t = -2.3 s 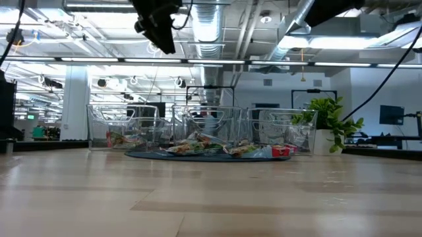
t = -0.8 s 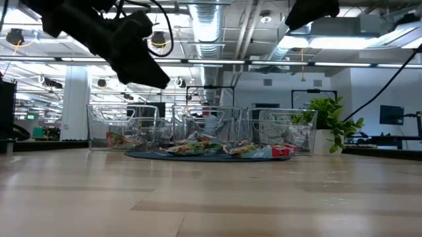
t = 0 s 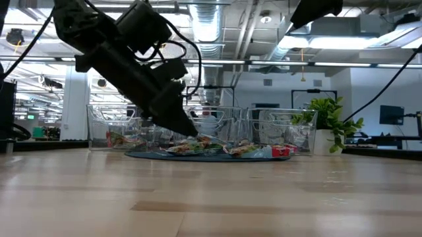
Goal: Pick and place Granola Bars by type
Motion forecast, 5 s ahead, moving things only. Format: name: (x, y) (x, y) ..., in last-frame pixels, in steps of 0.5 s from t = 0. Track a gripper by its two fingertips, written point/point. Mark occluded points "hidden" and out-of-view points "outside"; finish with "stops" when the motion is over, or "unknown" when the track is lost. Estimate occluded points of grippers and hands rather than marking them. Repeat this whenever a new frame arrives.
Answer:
teal granola bar: (192, 149) (192, 149) (191, 149) (189, 149) (195, 141) (228, 107) (208, 117) (198, 133) (211, 141) stops
robot's left gripper: (191, 132)/(196, 133) (179, 139)/(185, 142) (177, 146)/(181, 148) (171, 150)/(175, 153) (173, 151)/(173, 151) (209, 111)/(209, 111) (212, 88)/(212, 88) (188, 109)/(191, 110) (199, 73)/(204, 70) (168, 26)/(168, 17) (144, 1)/outside
robot's right gripper: (292, 23)/(294, 27) (291, 21)/(293, 26) (289, 19)/(292, 24) (288, 20)/(291, 25) (286, 23)/(289, 28) (286, 23)/(289, 27) (286, 23)/(289, 27) (282, 27)/(285, 32) (270, 78)/(267, 81) (266, 141)/(263, 141) (264, 148)/(261, 147)

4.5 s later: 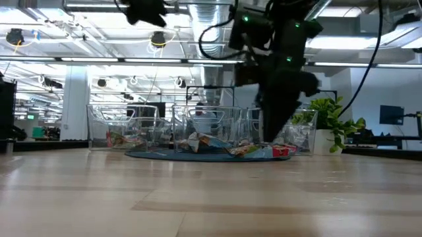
light blue and red granola bar: (259, 151) (260, 152) (259, 152) (259, 151) (260, 152) (262, 152) (262, 152) (241, 134) (179, 103) (121, 93) (90, 138)
robot's left gripper: (168, 26)/(168, 17) (144, 1)/outside (138, 6)/outside (134, 11)/outside (135, 11)/(135, 1) (135, 11)/(135, 1) (135, 12)/(135, 3) (135, 12)/(136, 3) (135, 13)/(135, 4) (118, 26)/(119, 18) (92, 40)/(93, 36)
robot's right gripper: (266, 141)/(263, 141) (264, 148)/(261, 147) (262, 139)/(259, 138) (264, 143)/(261, 142) (256, 140)/(254, 138) (262, 159)/(260, 156) (254, 152)/(252, 150) (240, 140)/(240, 140) (168, 75)/(168, 75) (112, 86)/(112, 86) (112, 89)/(117, 96)

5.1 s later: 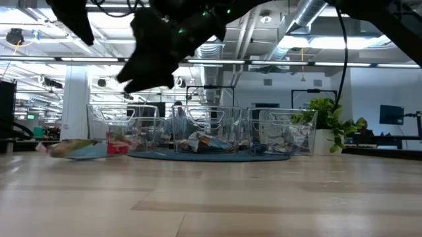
light blue and red granola bar: (84, 149) (87, 149) (89, 149) (89, 149) (93, 149) (98, 148) (110, 133) (130, 96) (140, 82) (132, 116) (127, 138)
robot's left gripper: (92, 45)/(93, 42) (97, 82)/(95, 77) (110, 91)/(96, 91) (113, 127)/(93, 133) (108, 156)/(86, 162) (88, 161)/(78, 162) (105, 144)/(102, 143) (143, 91)/(141, 91) (130, 94)/(132, 95) (132, 98)/(136, 99) (142, 87)/(149, 84)
robot's right gripper: (117, 81)/(122, 91) (169, 61)/(169, 72) outside/(191, 3) outside outside outside outside outside (301, 8)/(301, 17) (300, 17)/(300, 26) (298, 18)/(300, 29)

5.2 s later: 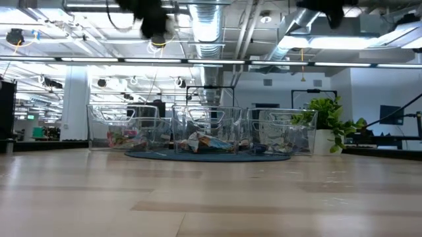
robot's left gripper: (173, 39)/(174, 29) (151, 7)/outside (126, 11)/outside (121, 16)/(119, 2) (111, 20)/(107, 5) (114, 35)/(108, 18) (114, 56)/(111, 40) (113, 57)/(108, 41) (113, 59)/(109, 42) (114, 60)/(111, 50) (113, 58)/(106, 49)
robot's right gripper: outside/(295, 9) (292, 7)/(289, 15) (300, 3)/(297, 11) outside/(326, 8) (339, 17)/(332, 26) (337, 27)/(332, 37) (339, 37)/(333, 47) (336, 51)/(330, 61) (332, 53)/(327, 62) (329, 59)/(325, 67) (335, 57)/(329, 62)

